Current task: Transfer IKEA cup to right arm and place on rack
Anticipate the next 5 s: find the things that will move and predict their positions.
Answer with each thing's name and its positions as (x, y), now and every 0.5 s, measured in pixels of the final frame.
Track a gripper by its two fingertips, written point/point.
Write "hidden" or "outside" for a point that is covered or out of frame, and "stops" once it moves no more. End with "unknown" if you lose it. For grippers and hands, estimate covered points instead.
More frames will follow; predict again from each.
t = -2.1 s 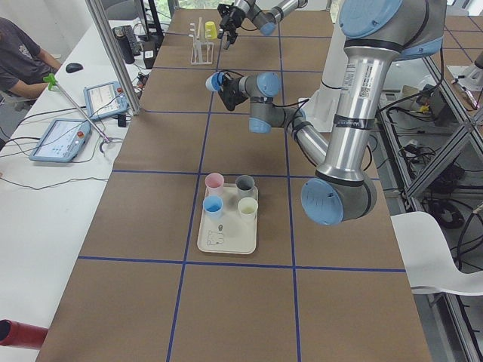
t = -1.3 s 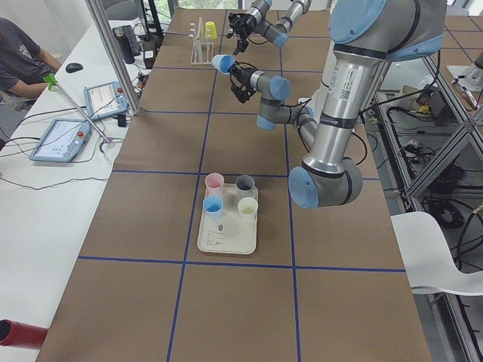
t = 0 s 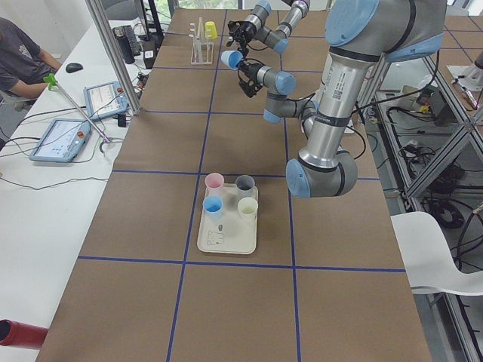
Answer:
light blue cup: (231, 58) (233, 57) (235, 56) (235, 56) (233, 55) (224, 52) (216, 50) (210, 45) (211, 33) (212, 23) (215, 15)
robot's left gripper: (237, 66)/(237, 66) (242, 63)/(242, 63) (242, 64)/(241, 64) (241, 62)/(241, 62) (243, 65)/(240, 58) (246, 70)/(239, 54) (246, 72)/(241, 54) (240, 78)/(235, 59) (230, 85)/(224, 65) (222, 88)/(214, 69) (225, 98)/(220, 80)
robot's right gripper: (228, 47)/(234, 62) (227, 50)/(234, 65) (228, 50)/(235, 65) (228, 51)/(234, 65) (227, 53)/(232, 64) (220, 47)/(224, 58) (207, 44)/(210, 53) (204, 44)/(206, 48) (207, 37)/(208, 37) (206, 20)/(207, 19) (208, 13)/(208, 10)

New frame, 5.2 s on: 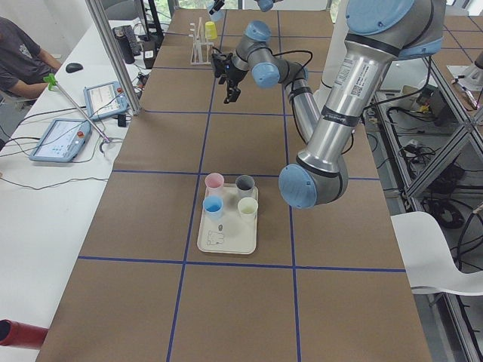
light blue cup: (216, 12) (213, 14) (209, 17) (207, 19) (206, 20) (207, 26) (208, 32) (210, 36) stops
robot's left gripper: (225, 103)/(221, 85) (224, 111)/(220, 93) (224, 112)/(220, 95) (224, 112)/(220, 95) (224, 113)/(220, 96) (224, 114)/(220, 97) (224, 116)/(220, 99) (224, 116)/(220, 99) (215, 123)/(213, 106) (209, 154)/(211, 137) (207, 182)/(210, 163)
robot's right gripper: (210, 14)/(210, 9) (206, 18)/(206, 12) (204, 21)/(204, 14) (203, 23)/(203, 16) (201, 25)/(202, 18) (201, 26)/(202, 19) (201, 27)/(202, 18) (202, 26)/(202, 17) (206, 15)/(205, 7) (209, 12)/(209, 8) (210, 22)/(212, 22)

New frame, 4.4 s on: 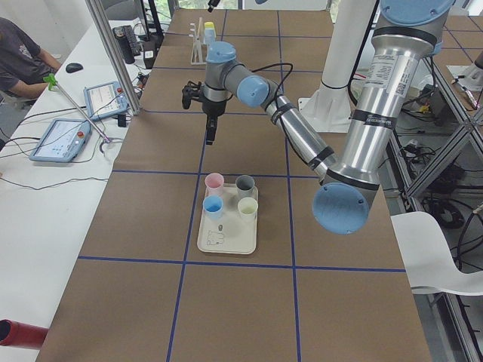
blue cup: (213, 207) (213, 207) (213, 207) (213, 207) (213, 207) (213, 207) (213, 207) (213, 207) (212, 207) (206, 201) (201, 196)
robot's left gripper: (209, 144)/(211, 127) (208, 175)/(211, 157) (205, 199)/(208, 180) (205, 218)/(208, 198) (205, 223)/(209, 204) (207, 223)/(209, 207) (207, 221)/(209, 208) (208, 221)/(210, 208) (210, 216)/(211, 210) (211, 211)/(211, 211) (201, 206)/(201, 206)
robot's right gripper: (209, 12)/(209, 7) (209, 18)/(211, 17) (212, 29)/(215, 31) (214, 35)/(218, 37) stops

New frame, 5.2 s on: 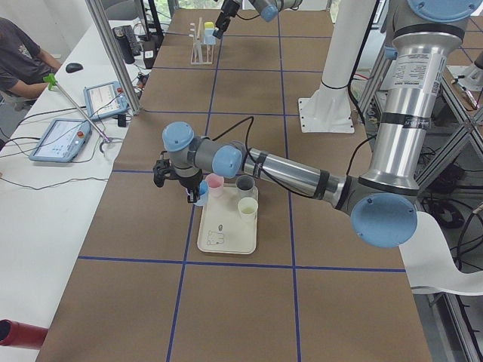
blue cup: (198, 194) (192, 158) (192, 124) (203, 95) (209, 75) (211, 62) (219, 59) (226, 55) (231, 54) stops
robot's left gripper: (198, 198)/(198, 198) (188, 161)/(188, 161) (194, 122)/(194, 122) (209, 97)/(209, 97) (217, 79)/(217, 79) (219, 69)/(219, 69) (233, 67)/(233, 67) (238, 62)/(238, 62) (239, 59)/(239, 59) (241, 60)/(240, 60) (242, 58)/(242, 58)
robot's right gripper: (214, 37)/(218, 39) (215, 36)/(219, 39) (214, 33)/(219, 39) (214, 30)/(220, 40) (215, 27)/(222, 41) (221, 30)/(227, 46) (223, 33)/(229, 49) (224, 37)/(230, 51) (226, 40)/(232, 55) stops

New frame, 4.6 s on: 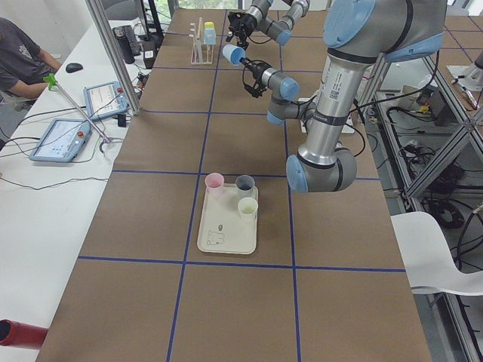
blue cup: (233, 54) (234, 52) (235, 50) (235, 49) (234, 49) (226, 47) (210, 43) (202, 31) (196, 21) (200, 23) (205, 25)
robot's left gripper: (241, 60)/(241, 60) (243, 57)/(243, 56) (244, 57)/(244, 57) (243, 56)/(243, 56) (246, 63)/(241, 57) (249, 70)/(240, 57) (249, 73)/(243, 57) (243, 74)/(238, 54) (226, 82)/(219, 61) (221, 90)/(215, 70) (221, 92)/(215, 72)
robot's right gripper: (227, 43)/(233, 57) (227, 44)/(233, 58) (227, 45)/(233, 59) (227, 45)/(233, 59) (227, 48)/(231, 58) (220, 43)/(224, 53) (202, 40)/(206, 47) (190, 29)/(194, 32) (189, 20)/(193, 18) (197, 24)/(201, 18) (200, 28)/(203, 21)

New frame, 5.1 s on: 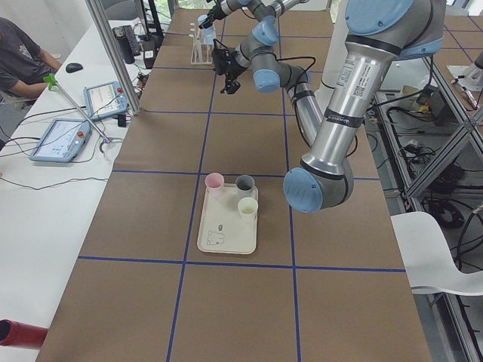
blue cup: (205, 25) (206, 26) (206, 27) (206, 31) (207, 37) (208, 42) stops
robot's left gripper: (221, 92)/(215, 72) (222, 92)/(215, 72) (222, 92)/(216, 72) (223, 92)/(217, 72) (223, 92)/(217, 72) (223, 92)/(217, 72) (222, 94)/(216, 74) (216, 113)/(212, 93) (233, 163)/(231, 144) (243, 196)/(242, 176) (238, 211)/(237, 190)
robot's right gripper: (200, 28)/(203, 21) (200, 28)/(203, 21) (199, 30)/(202, 22) (199, 31)/(203, 24) (199, 35)/(202, 28) (199, 37)/(203, 26) (200, 32)/(203, 23) (205, 26)/(208, 17) (213, 35)/(217, 31) (223, 40)/(228, 40) (227, 39)/(231, 42)

